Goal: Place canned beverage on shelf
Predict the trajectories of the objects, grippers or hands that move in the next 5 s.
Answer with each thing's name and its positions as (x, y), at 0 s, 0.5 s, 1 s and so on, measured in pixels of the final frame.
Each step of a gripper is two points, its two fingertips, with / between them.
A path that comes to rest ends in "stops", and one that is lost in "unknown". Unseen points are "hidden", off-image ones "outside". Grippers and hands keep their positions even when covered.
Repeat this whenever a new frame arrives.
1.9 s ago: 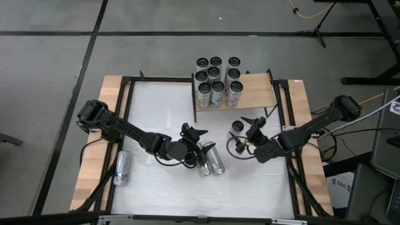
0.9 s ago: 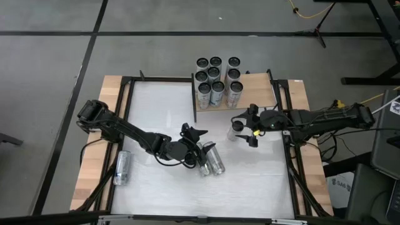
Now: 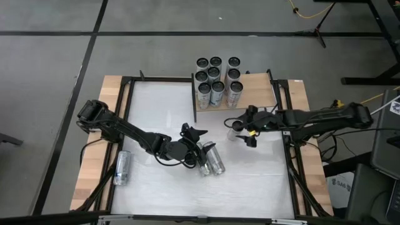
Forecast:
silver can with black top: (235, 130) (235, 130) (235, 130) (235, 129) (240, 122) (249, 127) stops
robot's right gripper: (236, 135)/(237, 119) (234, 134)/(237, 120) (234, 130)/(237, 122) (234, 126)/(239, 118) (238, 119)/(245, 113) (248, 125)/(256, 120) (247, 124)/(257, 120) (246, 124)/(256, 121) (245, 127)/(258, 122) (246, 127)/(258, 122) (249, 123)/(262, 117)

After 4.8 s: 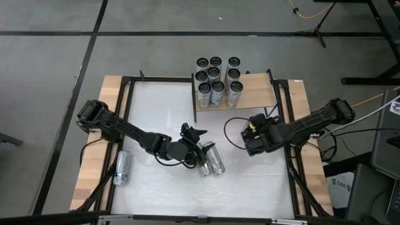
robot's right gripper: (248, 125)/(260, 120) (246, 124)/(258, 114) (258, 140)/(255, 125) (262, 130)/(258, 116) (257, 128)/(252, 115) (254, 128)/(248, 116) stops

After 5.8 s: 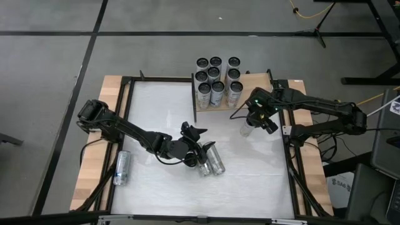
silver can with black top: (249, 126) (247, 123) (246, 121) (250, 113) (252, 105) (253, 97) (254, 89) (251, 83) stops
robot's right gripper: (254, 126)/(248, 118) (252, 126)/(249, 116) (250, 123)/(249, 113) (253, 116)/(251, 105) (260, 106)/(259, 94) (256, 100)/(255, 88) (257, 89)/(258, 79) (254, 83)/(255, 72) stops

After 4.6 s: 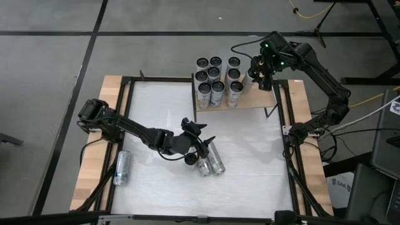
silver can with black top: (249, 80) (249, 80) (250, 79) (250, 78) (250, 78) (250, 78) (250, 78) (250, 78) (249, 77) (249, 74) (248, 72)
robot's left gripper: (207, 125)/(215, 136) (207, 125)/(215, 136) (207, 125)/(215, 136) (207, 125)/(215, 136) (207, 125)/(215, 136) (207, 125)/(215, 135) (206, 118)/(214, 129) stops
robot's right gripper: (253, 80)/(254, 70) (253, 80)/(253, 69) (253, 80)/(254, 68) (251, 79)/(252, 63) (256, 78)/(260, 62) (272, 92)/(278, 77) (260, 93)/(267, 80) (254, 89)/(264, 78) (246, 88)/(255, 77) (241, 85)/(250, 73) (243, 82)/(252, 70)

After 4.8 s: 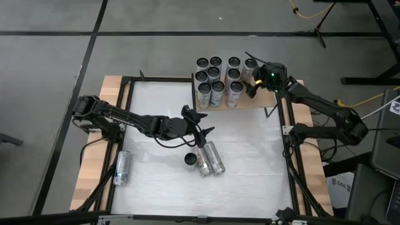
robot's left gripper: (208, 115)/(214, 127) (208, 115)/(214, 127) (208, 115)/(214, 127) (208, 115)/(214, 127) (208, 115)/(214, 127) (208, 115)/(214, 127) (208, 115)/(214, 127) (208, 115)/(214, 127) (208, 117)/(214, 128) (199, 131)/(202, 141) (185, 152)/(187, 165)
robot's right gripper: (243, 81)/(252, 70) (246, 85)/(254, 74) (250, 81)/(261, 70) (251, 76)/(263, 66) (248, 82)/(258, 71) (248, 79)/(258, 68) (246, 79)/(257, 68) (249, 76)/(261, 66) (253, 83)/(263, 73) (244, 97)/(251, 85) (239, 119)/(241, 104)

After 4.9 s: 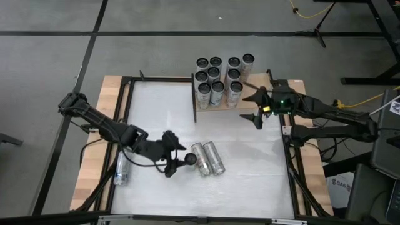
silver can with black top: (191, 161) (191, 161) (192, 162) (193, 163) (193, 162) (195, 160) (198, 156) (203, 149) (214, 136) (221, 124) (223, 121)
silver can with orange markings: (201, 159) (201, 159) (202, 159) (204, 159) (206, 158) (207, 157) (209, 156) (214, 155) (218, 153) stops
silver beverage can: (214, 158) (214, 158) (215, 158) (216, 157) (219, 156) (220, 155) (223, 154) (228, 152) stops
robot's left gripper: (187, 149)/(190, 162) (179, 150)/(182, 163) (182, 154)/(185, 167) (189, 156)/(193, 169) (193, 154)/(198, 166) (194, 154)/(197, 164) (198, 151)/(202, 160) (202, 144)/(206, 153) (210, 128)/(215, 137) (217, 116)/(222, 125) (218, 112)/(224, 120)
robot's right gripper: (239, 114)/(243, 100) (241, 138)/(239, 124) (247, 155)/(241, 140) (246, 154)/(239, 138) (245, 153)/(239, 137) (243, 149)/(239, 133) (242, 147)/(238, 130) (240, 140)/(239, 125) (239, 140)/(239, 124) (243, 132)/(244, 117) (235, 127)/(240, 112)

